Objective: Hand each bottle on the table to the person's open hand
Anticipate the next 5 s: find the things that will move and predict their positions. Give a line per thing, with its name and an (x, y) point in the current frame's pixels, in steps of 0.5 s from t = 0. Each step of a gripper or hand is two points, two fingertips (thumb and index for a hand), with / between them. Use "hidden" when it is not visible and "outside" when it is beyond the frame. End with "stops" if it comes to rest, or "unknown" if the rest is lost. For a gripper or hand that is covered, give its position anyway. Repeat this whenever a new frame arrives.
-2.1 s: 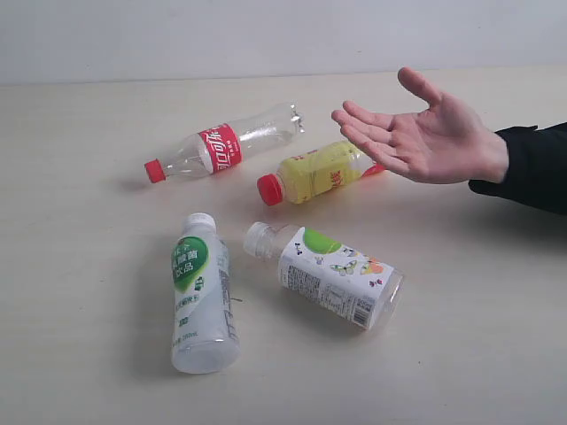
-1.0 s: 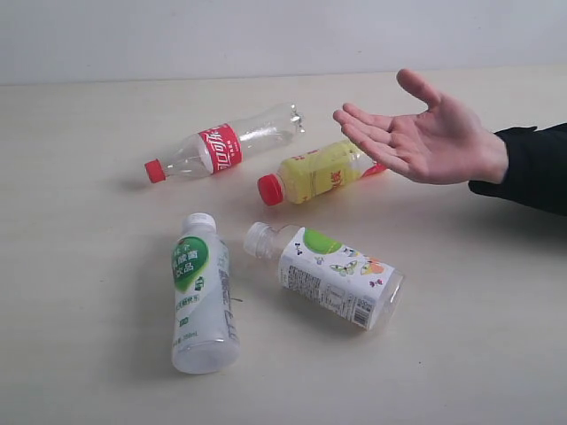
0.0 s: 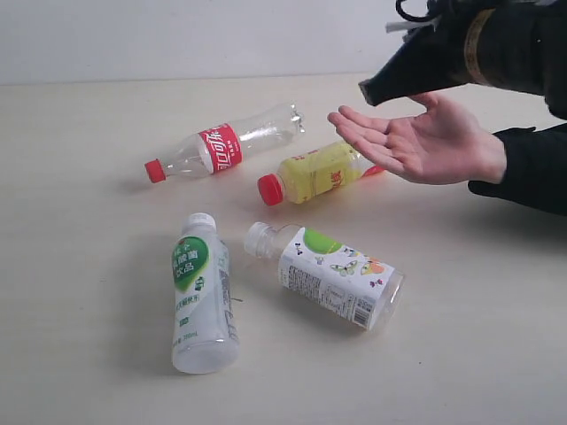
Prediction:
clear bottle with butterfly label: (327, 275) (327, 275) (327, 275) (327, 275) (327, 275) (327, 275) (327, 274) (330, 267) (339, 270) (351, 267) (381, 205)
robot's right gripper: (397, 43)/(398, 43) (414, 103)/(414, 103) (348, 194)/(348, 194) (331, 255)/(331, 255) (270, 283)/(282, 272) (297, 260)/(316, 233) (318, 282)/(338, 225) (323, 301)/(341, 245) (334, 303)/(349, 254) (337, 299)/(361, 251) (315, 229)/(363, 187)

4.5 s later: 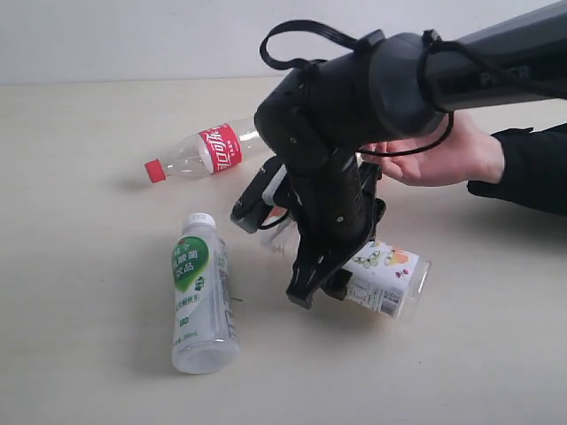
clear bottle with butterfly label: (351, 267) (381, 205) (412, 143) (427, 139) (432, 148) (414, 159) (408, 168) (407, 173) (405, 172) (438, 141) (525, 68)
person's hand: (401, 84)/(344, 112) (400, 89)/(341, 118) (399, 95)/(338, 123) (394, 108)/(333, 139) (391, 121)/(329, 154) (400, 123)/(333, 156) (405, 127)/(338, 159) (408, 131)/(341, 161) (407, 131)/(338, 163) (431, 99)/(370, 128) (495, 20)/(454, 36)
robot's right gripper: (337, 299)/(361, 251) (315, 229)/(363, 187) (366, 172)/(427, 133) (401, 115)/(468, 97) (384, 169)/(443, 148) (374, 180)/(427, 159) (375, 186)/(428, 166) (374, 189)/(427, 169) (366, 192)/(432, 167) (367, 170)/(436, 145) outside

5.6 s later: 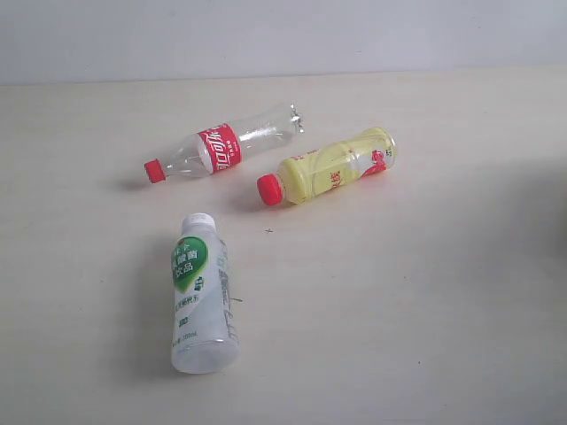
person's hand: outside outside outside outside outside outside (391, 66)/(339, 99) (380, 92)/(328, 125) (378, 98)/(329, 128) (377, 101)/(330, 131) (377, 104)/(331, 134)
robot's right gripper: outside outside outside outside outside outside outside outside outside outside (539, 158)/(545, 153)

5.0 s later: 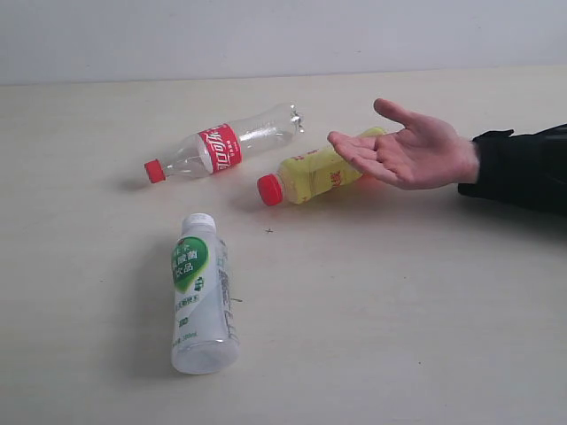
white bottle with green label: (204, 297) (204, 297) (204, 297) (204, 297) (204, 297) (206, 297) (211, 289) (304, 159) (391, 142) (405, 158) (403, 161)
person's hand: (377, 104)/(331, 134) (377, 105)/(333, 134) (377, 106)/(333, 136) (377, 107)/(334, 136) (377, 108)/(334, 136) (377, 108)/(334, 136) (377, 109)/(334, 136) (377, 110)/(333, 137) (384, 113)/(333, 139) (395, 119)/(340, 145) (398, 121)/(341, 147)
robot's right gripper: (539, 158)/(545, 153) (324, 186)/(324, 186) (241, 251)/(257, 243) (137, 304)/(211, 259) (139, 290)/(220, 254) (172, 309)/(242, 275) (186, 309)/(237, 282) (228, 177)/(291, 149) (378, 142)/(429, 127) (372, 169)/(419, 155) (373, 170)/(419, 155)

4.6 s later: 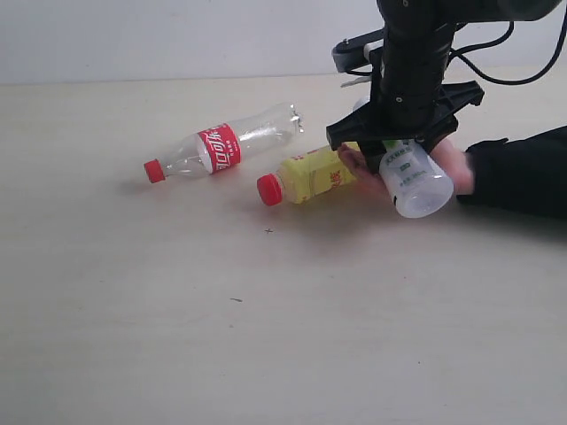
white bottle with green label: (404, 161) (403, 161) (402, 161) (400, 160) (454, 73) hidden hidden hidden hidden hidden hidden
person's hand: (397, 120)/(341, 146) (398, 121)/(341, 147) (399, 122)/(339, 146) (405, 125)/(337, 140) (450, 32)/(391, 55) outside outside outside outside (487, 0)/(434, 0) (430, 43)/(378, 50)
robot's right gripper: (373, 170)/(419, 155) (373, 170)/(420, 155) (369, 172)/(427, 151) (361, 160)/(438, 131) (402, 62)/(412, 59) outside outside outside outside outside outside

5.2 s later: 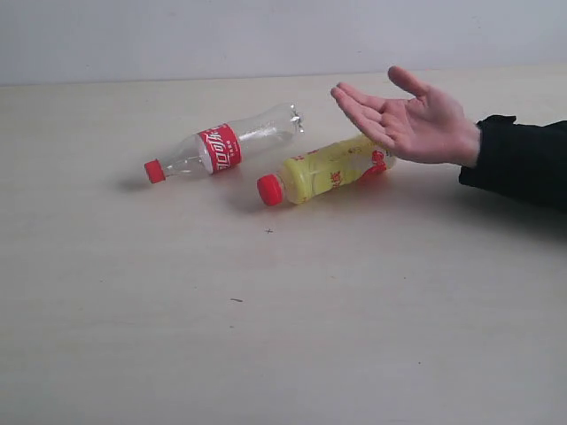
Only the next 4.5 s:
person's hand: (392, 71)/(340, 84) (383, 88)/(333, 108) (381, 93)/(331, 114) stops
robot's left gripper: outside outside outside outside outside outside (184, 88)/(184, 88) (285, 121)/(295, 146) (299, 115)/(328, 160) (308, 130)/(339, 169)

